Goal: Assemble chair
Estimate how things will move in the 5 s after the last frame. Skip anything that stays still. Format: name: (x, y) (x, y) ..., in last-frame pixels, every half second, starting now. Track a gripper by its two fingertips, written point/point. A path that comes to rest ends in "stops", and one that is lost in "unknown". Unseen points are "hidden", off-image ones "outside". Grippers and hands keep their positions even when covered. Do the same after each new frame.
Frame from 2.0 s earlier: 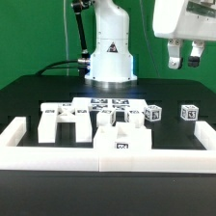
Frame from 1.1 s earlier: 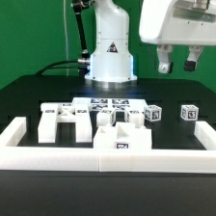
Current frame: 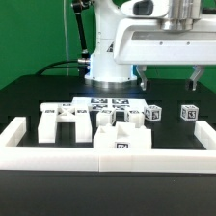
white chair seat: (123, 138) (123, 138) (123, 138) (123, 138) (123, 138) (123, 138) (123, 138) (124, 139) (133, 139) (151, 139) (169, 139)
gripper: (149, 91)/(184, 91) (141, 99)/(176, 98) (132, 114)/(168, 114) (129, 117)/(166, 117) (132, 131)/(168, 135) (137, 135)/(172, 137) (137, 136)/(170, 137) (150, 137)/(157, 137) (153, 137)/(154, 137) (173, 136)/(175, 136) (191, 137)/(193, 137)

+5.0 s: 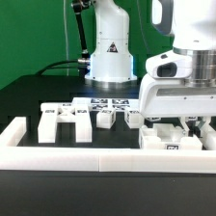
gripper: (191, 137)/(193, 137) (194, 137)/(196, 137) (167, 134)/(201, 134) (157, 97)/(194, 97) (149, 95)/(183, 96) (133, 101)/(165, 99) (133, 101)/(165, 99) (124, 102)/(155, 99) (122, 106)/(152, 103) (122, 110)/(152, 109) (121, 115)/(150, 115)

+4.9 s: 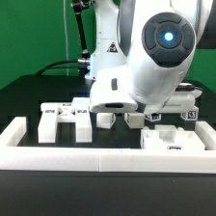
white chair leg: (134, 118) (134, 118) (134, 118) (135, 116) (142, 101) (146, 92) (150, 89) (156, 90) (166, 90) (184, 90) (191, 94)
gripper: (121, 114)/(151, 114) (121, 120)/(150, 119) (129, 121)/(142, 120) (129, 120)/(142, 119) (137, 97)/(151, 97) (139, 102)/(154, 102) (144, 83)/(160, 83) (150, 82)/(166, 82) (159, 77)/(177, 76) (179, 76)/(197, 76) (183, 80)/(201, 80)

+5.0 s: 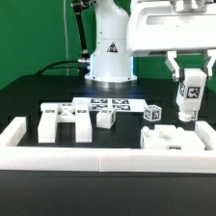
white chair leg: (191, 94) (195, 102) (196, 105) (198, 112) (198, 115) (198, 119) (199, 122) stops
gripper: (183, 80)/(201, 80) (188, 88)/(205, 87) (191, 93)/(208, 93) (191, 99)/(208, 98) (191, 100)/(208, 99) (190, 104)/(207, 104) (192, 110)/(208, 109) (191, 111)/(208, 110) (186, 111)/(214, 110) (179, 105)/(214, 104) (179, 100)/(214, 99)

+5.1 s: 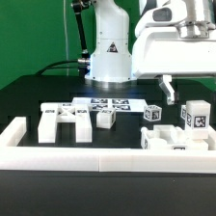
white chair seat: (173, 140) (173, 140) (173, 140) (173, 140) (173, 140) (176, 140) (179, 140) (183, 140) stops
white chair leg: (197, 124) (197, 124) (198, 124) (198, 124) (198, 124) (200, 124) (202, 125) (205, 125) stops
gripper: (179, 100)/(214, 99) (176, 103)/(212, 101) (180, 108)/(214, 105) (187, 109)/(208, 107) (190, 108)/(207, 108) (193, 107)/(210, 110) (198, 107)/(212, 111) (203, 107)/(214, 112) (197, 105)/outside (192, 107)/outside (195, 108)/outside

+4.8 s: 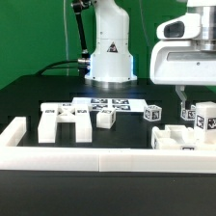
gripper: (192, 109)/outside (196, 109)/outside (205, 109)/outside (205, 109)/outside (204, 109)/outside (204, 108)/outside (204, 108)/outside (196, 106)/outside (194, 108)/outside (200, 112)/outside (203, 112)/outside

